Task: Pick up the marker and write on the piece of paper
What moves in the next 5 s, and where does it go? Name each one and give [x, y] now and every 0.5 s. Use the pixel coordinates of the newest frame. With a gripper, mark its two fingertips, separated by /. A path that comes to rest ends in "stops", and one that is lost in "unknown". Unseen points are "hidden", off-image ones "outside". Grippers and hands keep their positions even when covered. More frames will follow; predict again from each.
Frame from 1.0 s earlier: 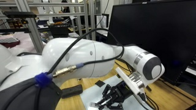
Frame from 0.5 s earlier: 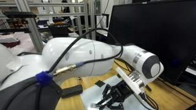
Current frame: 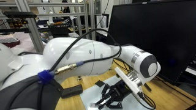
black and white marker: [100, 103] [99, 104] [98, 105] [98, 107] [100, 108] [102, 109] [104, 109] hidden hidden hidden [115, 97]
gripper: [99, 109]/[97, 105] [98, 109]/[97, 106] outside/[96, 107] outside/[95, 109] outside outside outside outside outside outside/[107, 108] [118, 101]/[114, 99]

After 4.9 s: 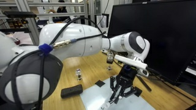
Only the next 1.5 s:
black and white marker: [113, 99] [119, 97] [119, 99] hidden
gripper: [115, 103]/[112, 101] [121, 101]/[118, 99] [119, 109]/[115, 107] outside/[108, 103]

